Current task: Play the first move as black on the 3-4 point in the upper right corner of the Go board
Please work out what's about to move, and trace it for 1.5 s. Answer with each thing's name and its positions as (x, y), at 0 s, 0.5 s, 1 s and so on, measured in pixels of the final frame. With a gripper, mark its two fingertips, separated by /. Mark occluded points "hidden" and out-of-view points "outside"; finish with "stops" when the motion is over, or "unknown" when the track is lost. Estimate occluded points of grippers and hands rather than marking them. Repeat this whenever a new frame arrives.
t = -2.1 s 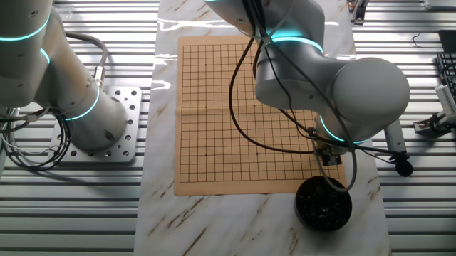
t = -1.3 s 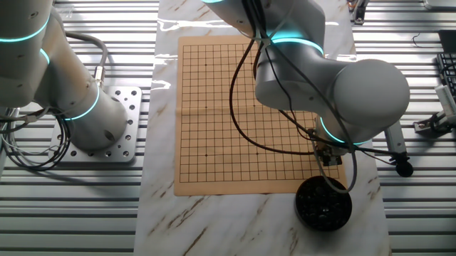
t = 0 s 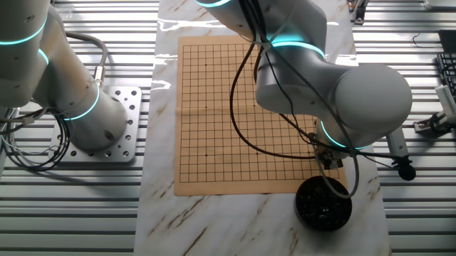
gripper: (321, 148)/(323, 155) (321, 148)/(323, 155) (321, 144)/(322, 151) (316, 136)/(318, 143)

